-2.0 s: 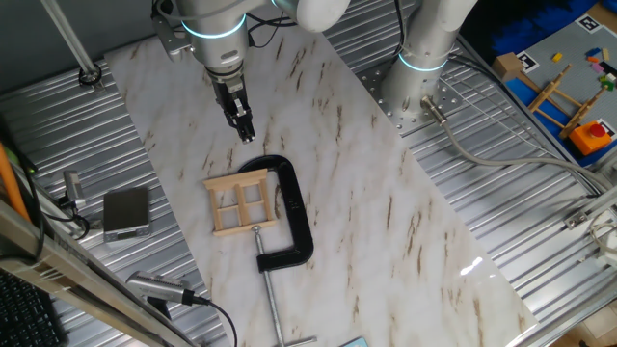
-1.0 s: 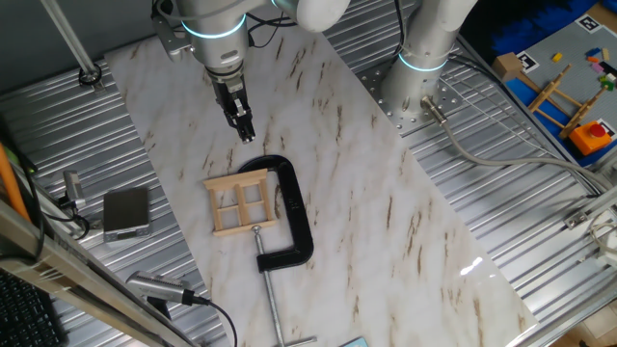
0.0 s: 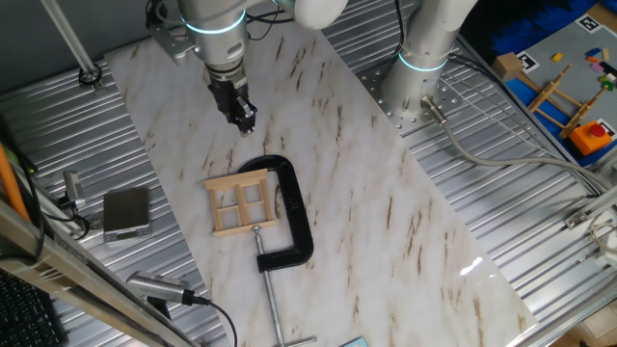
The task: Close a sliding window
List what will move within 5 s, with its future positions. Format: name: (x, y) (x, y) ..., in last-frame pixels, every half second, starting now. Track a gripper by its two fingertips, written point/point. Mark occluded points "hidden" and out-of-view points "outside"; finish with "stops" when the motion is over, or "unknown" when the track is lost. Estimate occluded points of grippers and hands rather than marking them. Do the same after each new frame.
gripper: (246, 136)/(230, 121) (239, 130)/(237, 129) (238, 130)/(238, 130) (238, 130)/(238, 130) (234, 162)/(234, 162) (239, 206)/(239, 206) (241, 211)/(241, 211) (241, 212)/(241, 212) (239, 213)/(239, 213) (230, 219)/(230, 219) (229, 220)/(229, 220)

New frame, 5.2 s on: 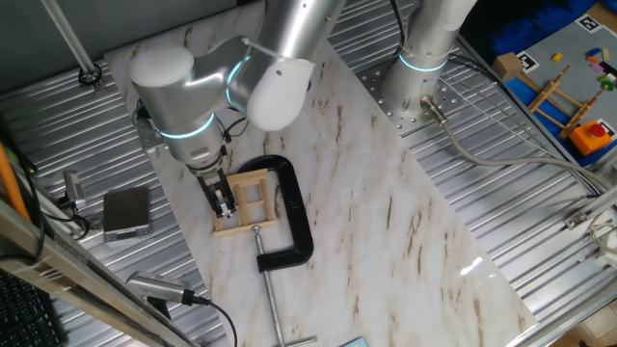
gripper: (230, 219)/(230, 219) (232, 221)/(231, 217) (235, 227)/(227, 211) (235, 234)/(226, 212) (234, 235)/(227, 212) stops

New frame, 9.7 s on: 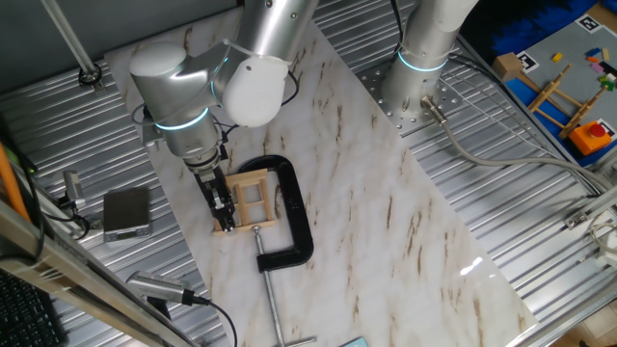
wooden sliding window sash: (227, 205) (227, 205) (227, 205) (227, 205) (227, 207) (228, 213) (229, 216) stops
gripper: (234, 234)/(228, 211) (235, 227)/(229, 207) (236, 222)/(231, 206) (236, 220)/(232, 204) (236, 232)/(230, 210) (234, 241)/(228, 219) (233, 248)/(228, 225) (233, 250)/(228, 228) (235, 249)/(230, 229) stops

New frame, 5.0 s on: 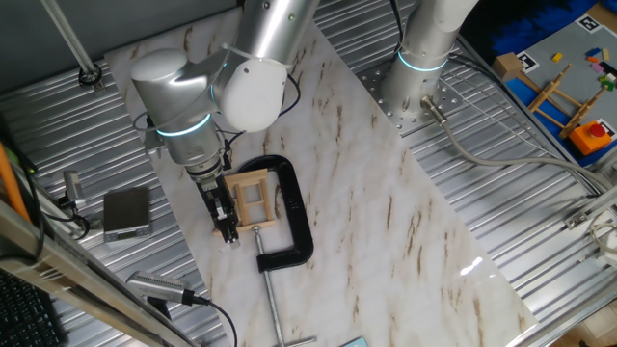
gripper: (237, 245)/(233, 228) (237, 247)/(232, 225) (238, 248)/(233, 226) (238, 248)/(233, 226) (237, 246)/(233, 224) (239, 240)/(234, 219) (239, 234)/(233, 214) (238, 231)/(234, 212) (238, 237)/(235, 218) (243, 237)/(234, 217) (246, 232)/(232, 215)

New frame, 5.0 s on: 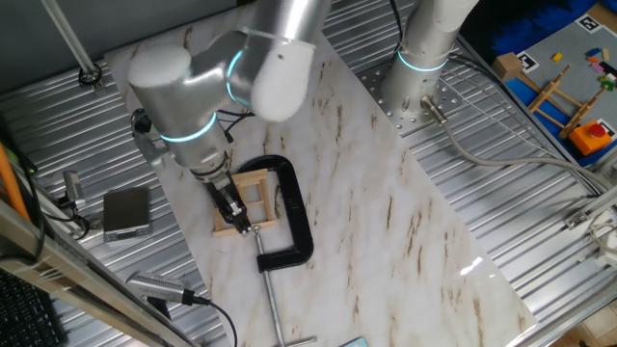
gripper: (247, 235)/(232, 216) (249, 223)/(232, 209) (249, 223)/(232, 209) (238, 207)/(234, 203) (216, 180)/(216, 180) (204, 171)/(204, 171) (206, 170)/(206, 170) (200, 157)/(200, 157) (190, 139)/(190, 139) (191, 133)/(191, 133) (191, 132)/(191, 132)

